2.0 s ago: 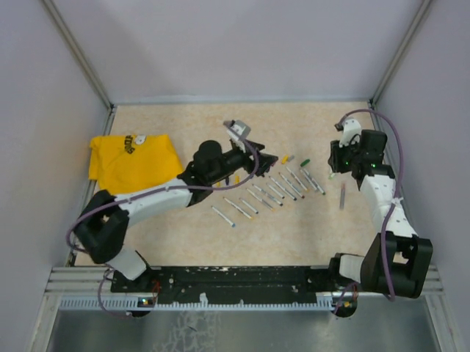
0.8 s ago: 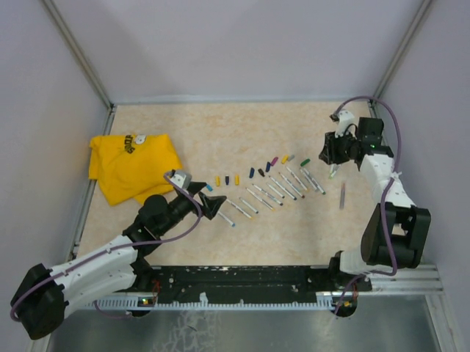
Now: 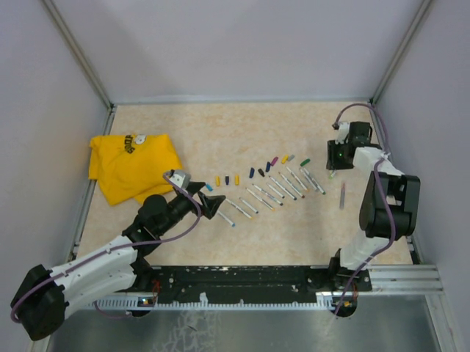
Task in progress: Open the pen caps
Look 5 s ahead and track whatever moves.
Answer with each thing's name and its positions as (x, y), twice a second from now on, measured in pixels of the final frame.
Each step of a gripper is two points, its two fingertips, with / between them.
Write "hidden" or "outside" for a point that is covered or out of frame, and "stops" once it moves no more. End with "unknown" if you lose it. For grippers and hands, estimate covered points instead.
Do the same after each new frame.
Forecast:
white pen with peach tip: (336, 168) (336, 168) (336, 168) (336, 168) (330, 165) (328, 164) (328, 164) (324, 162) (320, 158) (299, 152) (280, 163)
peach pen cap: hidden hidden hidden hidden hidden hidden hidden hidden (316, 143) (294, 136) (271, 147)
robot's left gripper: (205, 183)/(224, 195) (205, 183)/(223, 195) (204, 183)/(223, 194) (204, 183)/(223, 194) (203, 183)/(222, 194) (203, 183)/(222, 194) (207, 184)/(224, 197) (215, 190)/(229, 204) (220, 192)/(231, 205) (217, 186)/(227, 198) (226, 164)/(233, 176)
robot's right gripper: (328, 167)/(336, 167) (332, 168)/(339, 168) (332, 162)/(337, 163) (331, 164)/(335, 164) (326, 165)/(330, 164) (324, 165)/(330, 164) (327, 165)/(328, 164) (324, 164)/(326, 164) (320, 159)/(322, 159) (300, 153)/(301, 153) (279, 164)/(279, 163)

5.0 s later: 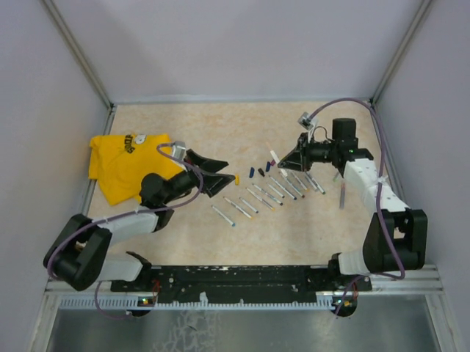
white pen with peach tip: (278, 164) (269, 173) (265, 178) (265, 178) (266, 177) (280, 178) (324, 167) (326, 180) stops
peach pen cap: (269, 147) (257, 158) (252, 163) (252, 162) (245, 154) (211, 130) (206, 161) (204, 169) (204, 169) (204, 169) (210, 173)
robot's left gripper: (227, 163)/(234, 175) (246, 156)/(250, 163) (256, 161)/(256, 161) (259, 163)/(259, 163) (245, 142)/(245, 142) (213, 131)/(214, 131) (208, 162)/(208, 162) (206, 169)/(207, 169) (206, 169)/(207, 169) (207, 170)/(207, 170) (209, 173)/(209, 173)
robot's right gripper: (278, 164)/(279, 163) (266, 176)/(266, 175) (264, 179)/(264, 177) (259, 185)/(262, 175) (256, 181)/(256, 179) (274, 176)/(275, 175) (323, 168)/(325, 168) (323, 181)/(325, 181) (323, 181)/(326, 180) (323, 181)/(327, 180) (324, 177)/(329, 176)

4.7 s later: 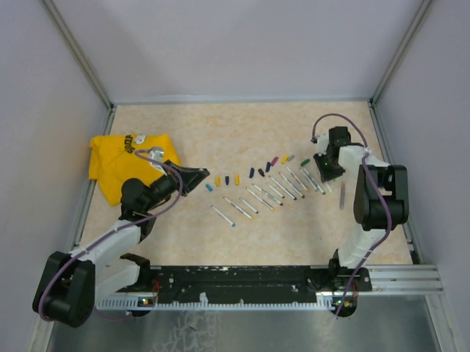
peach pen cap: (205, 170) (215, 175) (228, 179) (259, 178) hidden hidden hidden hidden hidden hidden hidden
robot's left gripper: (207, 171)/(207, 171) (213, 175)/(213, 175) (230, 182)/(231, 182) (258, 185)/(258, 185) (296, 160)/(296, 160) (320, 149)/(320, 149) (317, 156)/(317, 156) (317, 153)/(318, 154) (316, 154)/(318, 155) (314, 155)/(317, 156) (311, 150)/(319, 153)
robot's right gripper: (323, 181)/(328, 179) (324, 172)/(330, 170) (324, 168)/(329, 166) (326, 163)/(331, 161) (337, 159)/(342, 158) (342, 156)/(348, 155) stops

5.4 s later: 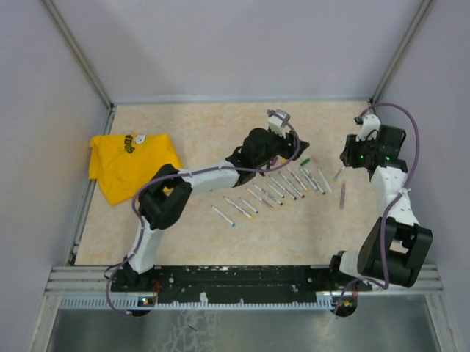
white pen with light green tip: (340, 172) (340, 172) (340, 172) (341, 169) (339, 166) (337, 162) (325, 152) (300, 158) (282, 168) (278, 170) (275, 173)
light green pen cap: hidden hidden hidden hidden hidden hidden (313, 129) (291, 140) (268, 151) (263, 153) (260, 156)
robot's left gripper: (297, 138)/(309, 144) (242, 171)/(258, 187) (233, 181)/(249, 196) (230, 183)/(245, 198) (223, 190)/(238, 205) (223, 195)/(236, 209) (227, 197)/(238, 211) (248, 173)/(256, 187) (259, 150)/(268, 154) (265, 153)/(269, 154) (267, 160)/(267, 160)
robot's right gripper: (342, 157)/(349, 156) (340, 167)/(350, 167) (339, 168)/(348, 169) (340, 169)/(344, 170) (339, 164)/(341, 164) (339, 164)/(340, 164) (332, 156)/(333, 156) (295, 157)/(295, 157) (279, 166)/(279, 166) (274, 169)/(274, 169) (270, 176)/(275, 166)

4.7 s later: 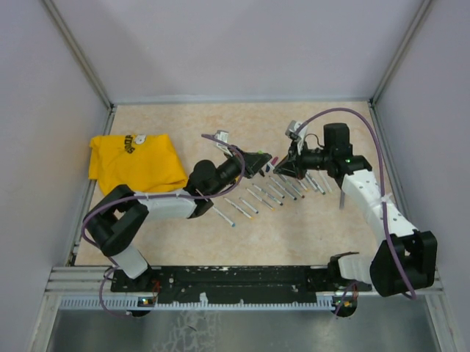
white pen with light green tip: (277, 170) (274, 176) (265, 168) (295, 168) (326, 168) (336, 172) (335, 177) stops
light green pen cap: (261, 154) (259, 158) (242, 143) (220, 155) (198, 168) (195, 176) (196, 178) (198, 180) (204, 182) (216, 184) (230, 186)
grey pen with orange end: (342, 195) (342, 195) (342, 195) (342, 195) (342, 195) (342, 195) (343, 195) (353, 197) hidden hidden hidden
robot's left gripper: (269, 154)/(269, 154) (268, 159)/(268, 159) (250, 144)/(250, 144) (206, 137)/(206, 137) (203, 168)/(204, 168) (204, 177)/(204, 177) (205, 178)/(205, 179) (207, 181)/(207, 181) (212, 184)/(213, 185) (225, 188)/(225, 188) (238, 191)/(239, 191)
robot's right gripper: (274, 169)/(274, 168) (265, 178)/(269, 169) (260, 176)/(261, 174) (282, 168)/(283, 167) (328, 169)/(330, 168) (336, 175)/(337, 175) (334, 179)/(337, 178) (333, 180)/(338, 179) (334, 176)/(339, 174) (334, 168)/(339, 166) (332, 162)/(337, 160)

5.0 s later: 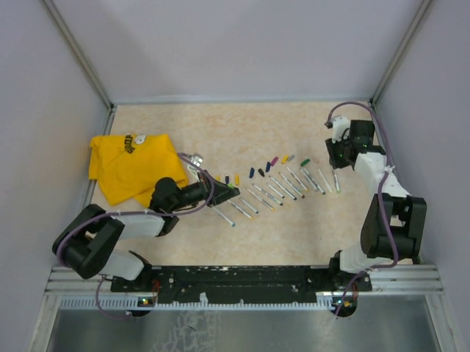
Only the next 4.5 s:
light green pen cap: (231, 186) (233, 188) (234, 190) (234, 191) (242, 190) (253, 189) hidden hidden hidden hidden
robot's left gripper: (239, 191)/(239, 191) (241, 193)/(241, 193) (242, 195)/(242, 195) (241, 197)/(241, 197) (249, 195)/(249, 195) (259, 197)/(259, 197) (265, 200)/(265, 200) stops
robot's right gripper: (331, 162)/(337, 160) (386, 180)/(393, 179) (398, 215)/(401, 215) (389, 211)/(392, 211) (305, 189)/(312, 171) (271, 200)/(269, 179) (262, 203)/(260, 181) (259, 203)/(258, 186) (258, 199)/(257, 189) (258, 199)/(258, 188)

